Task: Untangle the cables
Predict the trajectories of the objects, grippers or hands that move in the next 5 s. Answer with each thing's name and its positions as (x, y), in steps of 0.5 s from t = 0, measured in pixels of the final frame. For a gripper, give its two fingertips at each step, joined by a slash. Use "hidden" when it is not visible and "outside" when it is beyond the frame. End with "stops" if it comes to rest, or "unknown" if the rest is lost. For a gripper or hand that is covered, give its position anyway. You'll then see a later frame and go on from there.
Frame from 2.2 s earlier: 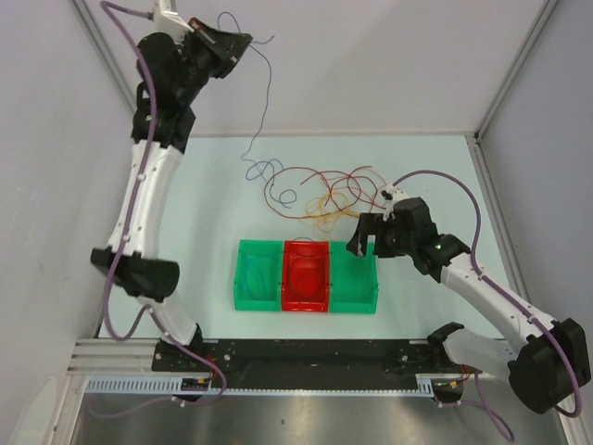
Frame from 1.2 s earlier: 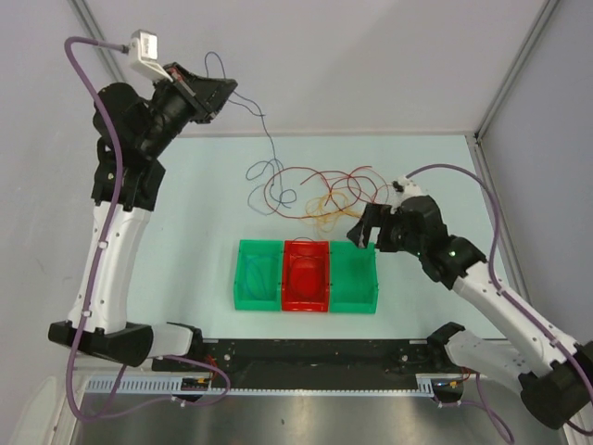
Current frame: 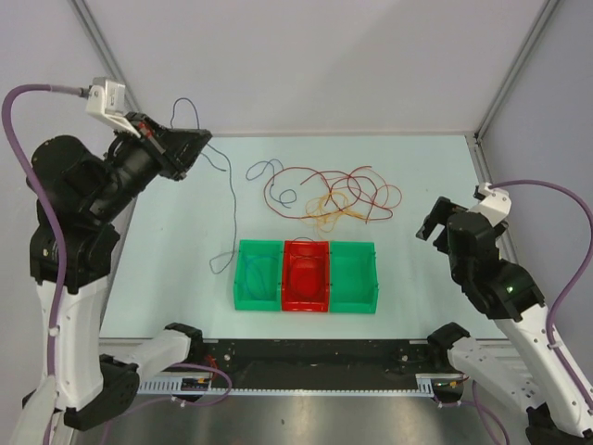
blue cable: (221, 180) (231, 208) (228, 182) (203, 169) (188, 189) (180, 153) (211, 207) (208, 186) (186, 157) (216, 154) (254, 204)
robot's left gripper: (210, 132)/(210, 132) (225, 167)/(225, 167) (210, 134)/(210, 134) (182, 118)/(182, 118) (171, 137)/(171, 137) (158, 110)/(158, 110) (202, 156)/(202, 156) (208, 155)/(208, 155) (163, 101)/(163, 101) (198, 104)/(198, 104) (248, 165)/(248, 165)
robot's right gripper: (428, 218)/(464, 232) (421, 221)/(457, 233) (420, 222)/(455, 233) (417, 223)/(452, 232) (415, 223)/(449, 232) stops

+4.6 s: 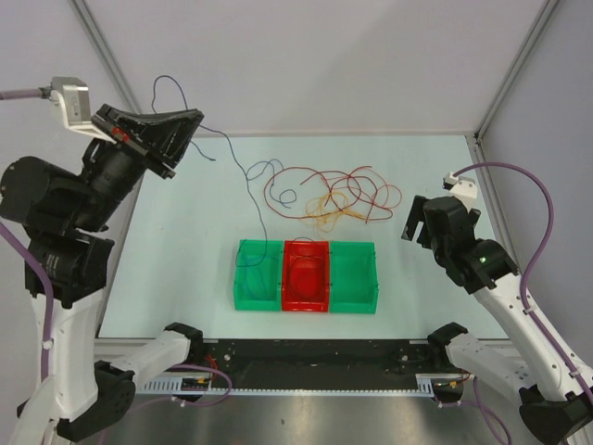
blue cable: (222, 154) (261, 214) (246, 224) (256, 250) (259, 265) (262, 271) (261, 273) stops
robot's left gripper: (203, 109)/(203, 109) (249, 171)/(249, 171) (223, 179)/(223, 179) (247, 216)/(247, 216) (256, 246)/(256, 246) (254, 257)/(254, 257) (257, 268)/(257, 268) (248, 269)/(266, 267) (245, 251)/(266, 248) (275, 263)/(293, 265) (295, 276)/(309, 279)

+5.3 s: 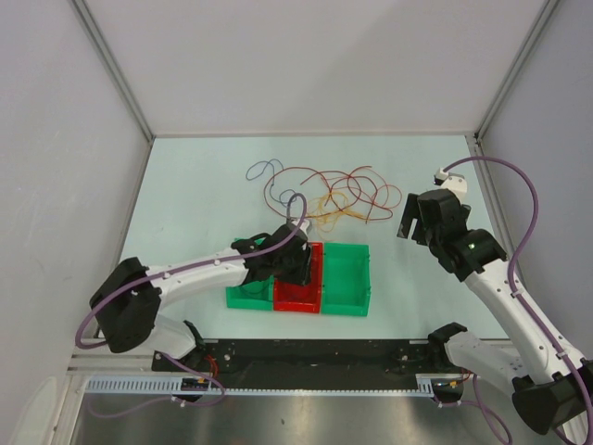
robot's left gripper: (299, 278)/(310, 280) (306, 280)/(306, 280) (296, 262)/(296, 262) (261, 266)/(261, 266) (267, 277)/(267, 277) (262, 272)/(273, 273) (260, 261)/(278, 262) (255, 250)/(275, 251) (286, 264)/(300, 267) (297, 277)/(297, 277) (280, 243)/(280, 243)
robot's right gripper: (407, 224)/(439, 231) (407, 224)/(439, 231) (406, 224)/(438, 231) (406, 224)/(437, 231) (405, 225)/(437, 231) (405, 225)/(437, 231) (405, 225)/(436, 231) (399, 225)/(434, 232) (384, 231)/(417, 235) stops

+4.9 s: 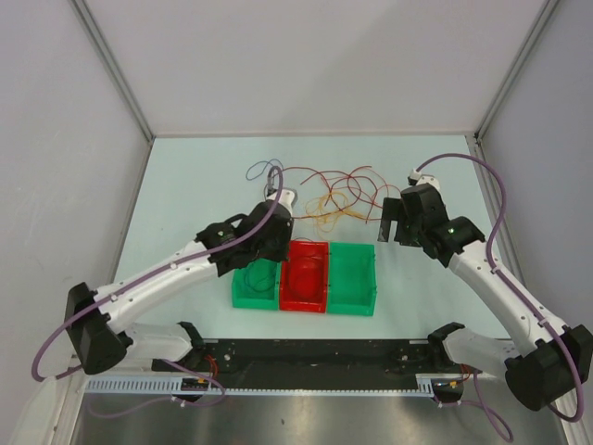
robot's left gripper: (288, 249)/(288, 249) (262, 254)/(262, 254) (262, 272)/(263, 272) (256, 271)/(275, 273) (254, 264)/(276, 266) (239, 264)/(264, 265) (243, 282)/(264, 281) (237, 279)/(258, 276) (229, 271)/(250, 268) (244, 272)/(259, 270) (253, 273)/(271, 272)
robot's right gripper: (383, 232)/(417, 235) (383, 232)/(416, 235) (382, 232)/(416, 236) (381, 232)/(415, 235) (344, 225)/(374, 225) (286, 247)/(289, 246) (267, 254)/(267, 254) (261, 269)/(261, 269) (253, 273)/(253, 273) (284, 255)/(284, 255) (306, 236)/(306, 236)

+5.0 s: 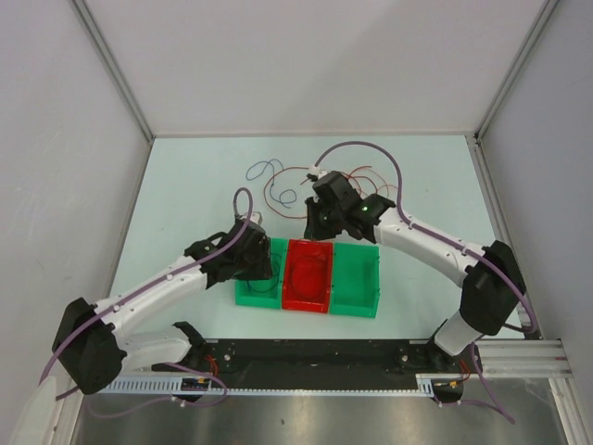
yellow cable: (332, 210) (332, 210) (332, 210) (332, 210) (332, 210) (332, 206) (330, 180) (351, 159) (383, 144) (415, 152) (398, 149)
robot's left gripper: (253, 273)/(271, 272) (239, 255)/(271, 256) (220, 236)/(254, 240) (216, 243)/(249, 247) (217, 242)/(250, 247) (215, 244)/(248, 249) (218, 246)/(251, 250) stops
robot's right gripper: (306, 236)/(306, 236) (317, 228)/(321, 227) (312, 207)/(328, 207) (317, 205)/(329, 205) (319, 209)/(322, 209) (323, 204)/(323, 204) (325, 146)/(325, 146) (334, 107)/(334, 107) (383, 80)/(383, 80) (451, 76)/(451, 76) (434, 77)/(434, 77)

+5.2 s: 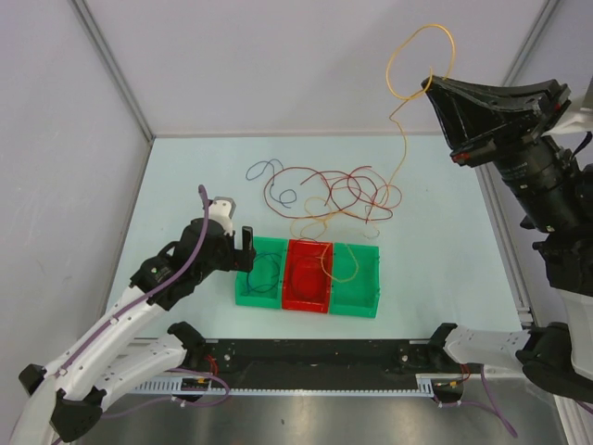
yellow cable: (391, 148) (365, 176) (391, 185) (395, 197) (359, 214) (355, 234) (357, 250) (356, 266) (352, 281) stops
robot's right gripper: (423, 75)/(423, 75) (384, 110)/(384, 110) (435, 108)/(435, 108) (418, 125)/(418, 125) (364, 149)/(364, 149) (356, 176)/(356, 176) (365, 203)/(365, 203) (365, 232)/(365, 232) (352, 254)/(352, 254) (352, 261)/(352, 261) (356, 231)/(356, 231)

